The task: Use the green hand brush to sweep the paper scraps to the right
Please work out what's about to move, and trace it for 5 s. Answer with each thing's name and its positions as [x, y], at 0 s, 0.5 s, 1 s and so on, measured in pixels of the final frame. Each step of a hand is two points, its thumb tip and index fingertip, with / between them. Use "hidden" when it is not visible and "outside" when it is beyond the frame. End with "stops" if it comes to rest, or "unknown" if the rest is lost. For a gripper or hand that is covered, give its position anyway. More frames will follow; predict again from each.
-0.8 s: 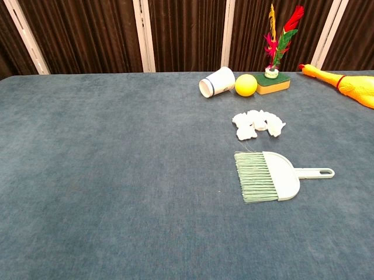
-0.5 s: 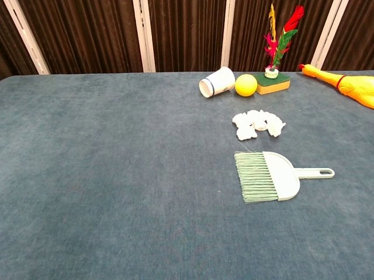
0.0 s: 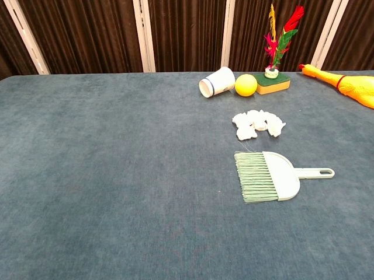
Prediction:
green hand brush: [273, 176] [273, 176] [273, 176] [273, 176] [273, 176] [274, 176] [272, 170] [260, 139] [249, 122] [266, 116] [306, 97]
small white paper scrap: [247, 132] [247, 132] [247, 132] [247, 132] [247, 132] [247, 132] [247, 132] hidden hidden [251, 128] [257, 128]
right robot hand: outside [349, 157]/[337, 138] [332, 166]/[321, 148] [318, 175]/[311, 159] [318, 180]/[312, 165] [317, 182]/[315, 170] [318, 167]/[316, 156] [306, 129]/[304, 117] [290, 108]/[288, 98] [305, 100]/[303, 91] [347, 79]/[344, 67]

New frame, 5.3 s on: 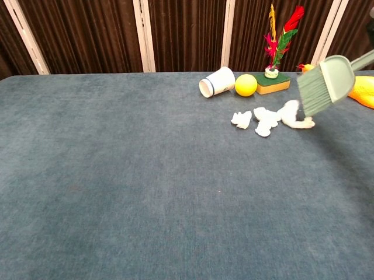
green hand brush: [333, 81] [276, 88] [261, 106] [308, 99] [329, 82] [298, 90] [293, 100] [313, 99] [355, 84] [350, 81] [297, 121]
small white paper scrap: [241, 120] [241, 120] hidden [275, 111] [276, 117] [277, 121] [281, 116] [288, 108] [311, 105] [318, 107] [318, 107]
small white paper scrap: [264, 128] [264, 128] [264, 128] [285, 126] [296, 127] [294, 129] [301, 129] [314, 128] [337, 131] [344, 134] [344, 134]
small white paper scrap: [266, 116] [266, 116] hidden [286, 113] [280, 111] hidden hidden hidden [347, 113] [346, 114] hidden
long white paper scrap: [294, 116] [295, 117] [295, 117] [301, 116] [304, 116] [304, 117] [306, 118] [310, 118] [315, 118] stops
right robot hand: [373, 62]/[370, 47] [316, 65]/[313, 53] [297, 83]/[293, 74] [345, 76]/[342, 66] [371, 53]/[368, 41] [337, 60]/[334, 49] [328, 71]/[325, 61] [348, 72]/[345, 62] outside outside [322, 132]/[320, 121]

